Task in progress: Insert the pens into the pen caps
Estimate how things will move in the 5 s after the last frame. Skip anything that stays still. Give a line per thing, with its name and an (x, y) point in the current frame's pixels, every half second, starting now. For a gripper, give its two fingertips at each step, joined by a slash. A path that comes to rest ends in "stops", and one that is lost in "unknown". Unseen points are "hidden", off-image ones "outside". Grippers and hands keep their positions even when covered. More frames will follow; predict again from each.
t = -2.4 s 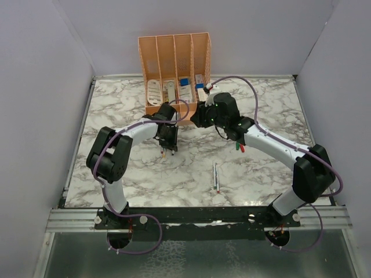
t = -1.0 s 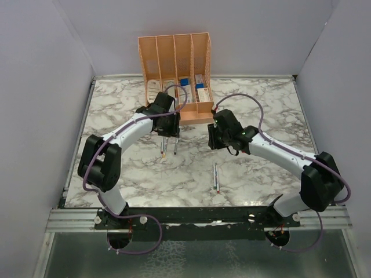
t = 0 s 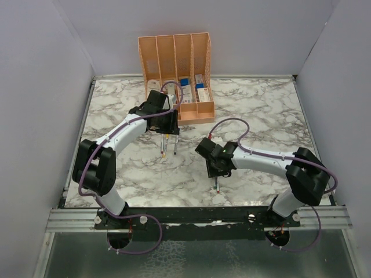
white pen with green end: (214, 175) (214, 175) (214, 175) (214, 175) (214, 175) (213, 175) (213, 168) (215, 144) (217, 120) (214, 118) (211, 118)
robot's left gripper: (172, 133)/(178, 133) (171, 133)/(178, 133) (171, 132)/(177, 133) (171, 133)/(177, 133) (171, 133)/(178, 133) (172, 133)/(178, 134) (172, 134)/(178, 135) (172, 133)/(179, 133) (192, 129)/(197, 131) (205, 123)/(209, 126) (208, 123)/(212, 126)
robot's right gripper: (211, 175)/(217, 174) (210, 173)/(216, 172) (209, 172)/(214, 171) (209, 172)/(215, 171) (210, 173)/(215, 172) (211, 173)/(213, 172) (210, 172)/(211, 171) (210, 149)/(211, 149) (217, 117)/(218, 117) (215, 113)/(216, 113) (210, 116)/(211, 115)

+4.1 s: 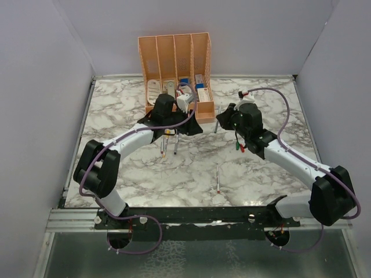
white pen with green end: (217, 119) (214, 118) (210, 118) (209, 118) (208, 119) (202, 124) stops
robot's left gripper: (197, 128)/(202, 130) (206, 123)/(210, 126) (208, 123)/(212, 126) (211, 123)/(211, 124) (210, 125)/(210, 125) (202, 132)/(203, 132) stops
robot's right gripper: (218, 116)/(219, 116) (214, 114)/(215, 114) (210, 116)/(211, 116) (208, 116)/(209, 116) (210, 117)/(213, 117) (229, 123)/(234, 124) (234, 143)/(239, 144) (233, 150)/(240, 152) (233, 150)/(240, 151) (232, 146)/(239, 147) (233, 145)/(238, 146)

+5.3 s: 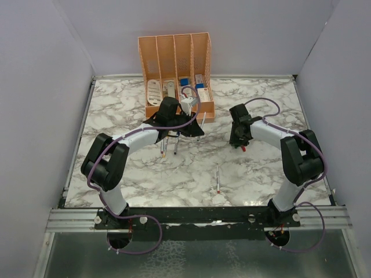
white pen with green end: (201, 126) (201, 126) (201, 126) (206, 129) (212, 134) (216, 133) (217, 131) (218, 130) stops
green pen cap: (236, 145) (234, 144) (232, 142) (230, 127) (230, 109) (227, 105) (224, 107) (225, 108) (225, 109) (224, 109) (223, 111)
robot's left gripper: (203, 133)/(204, 133) (203, 133)/(204, 133) (203, 133)/(204, 133) (204, 135)/(204, 135) (215, 139)/(216, 140) (217, 139)/(218, 139) (218, 138)/(219, 139) (219, 137)/(219, 137) stops
robot's right gripper: (232, 145)/(237, 146) (233, 145)/(234, 145) (232, 142)/(233, 143) (229, 121)/(230, 122) (230, 109)/(230, 109) (226, 106)/(227, 106) (224, 107)/(224, 107) (225, 109)/(225, 109) (225, 110)/(225, 110) (224, 110)/(225, 110) (221, 113)/(222, 113)

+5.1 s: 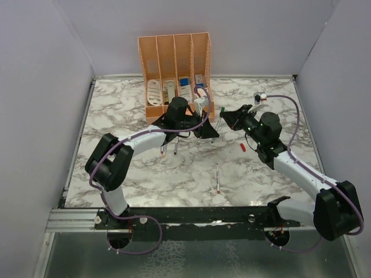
white pen with green end: (217, 127) (214, 122) (210, 116) (206, 116) (193, 120) (183, 131) (182, 142) (187, 145) stops
green pen cap: (222, 112) (217, 108) (211, 102) (206, 103) (193, 107) (184, 119) (185, 130) (188, 134) stops
robot's left gripper: (218, 134)/(218, 134) (215, 128)/(216, 128) (213, 121)/(213, 121) (212, 121)/(212, 121) (193, 130)/(194, 130) (183, 139)/(185, 139) (183, 150)/(184, 150) (183, 149)/(187, 149) (184, 146)/(189, 146) (187, 133)/(191, 134) (180, 132)/(184, 133)
robot's right gripper: (221, 113)/(222, 113) (216, 110)/(216, 110) (210, 105)/(210, 105) (208, 105)/(209, 105) (202, 116)/(206, 115) (203, 113)/(208, 112) (204, 114)/(209, 113) (206, 117)/(211, 116) (216, 144)/(221, 143) (212, 176)/(218, 175) (215, 171)/(222, 171)

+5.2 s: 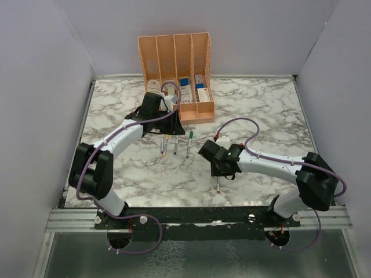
white pen with red end: (218, 178) (219, 178) (218, 177) (216, 156) (220, 126) (219, 123) (216, 124) (215, 123) (213, 128) (209, 133) (208, 136)
robot's left gripper: (181, 132)/(185, 133) (181, 132)/(185, 133) (182, 132)/(186, 132) (184, 131)/(187, 131) (209, 135)/(212, 138) (216, 128)/(218, 130) (218, 126)/(219, 127) (218, 125)/(220, 126) (217, 129)/(217, 129) (211, 136)/(212, 136) (211, 138)/(211, 138)
robot's right gripper: (215, 172)/(222, 172) (219, 173)/(225, 173) (213, 171)/(214, 171) (220, 149)/(221, 149) (223, 116)/(224, 116) (220, 116)/(221, 115) (217, 117)/(218, 117) (216, 116)/(217, 116) (216, 117)/(221, 117) (240, 123)/(252, 127) (246, 146)/(256, 148)

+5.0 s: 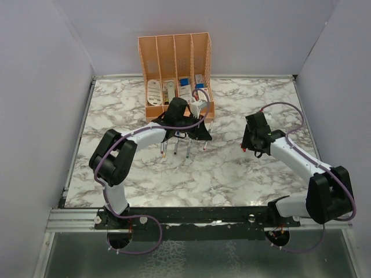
white pen with red end: (208, 136) (208, 137) (208, 137) (208, 137) (208, 137) (208, 136) (208, 136) (211, 136) (215, 136) (219, 134) (220, 132)
red pen cap: (243, 147) (243, 147) (243, 147) (243, 147) (243, 147) (243, 148) (244, 147) (240, 134) (233, 111) (230, 109) (228, 107)
robot's left gripper: (211, 138)/(211, 138) (210, 140)/(211, 140) (210, 140)/(211, 140) (210, 140)/(211, 140) (210, 140)/(211, 140) (211, 138)/(211, 138) (211, 138)/(211, 139) (211, 137)/(212, 138) (218, 139)/(218, 139) (223, 135)/(223, 135) (223, 136)/(224, 136)
robot's right gripper: (246, 145)/(256, 147) (242, 147)/(250, 147) (241, 146)/(248, 146) (241, 146)/(247, 146) (241, 144)/(245, 144) (241, 147)/(246, 147) (243, 147)/(244, 148) (239, 135)/(239, 135) (233, 110)/(234, 111) (233, 106)/(233, 106) (228, 106)/(228, 106)

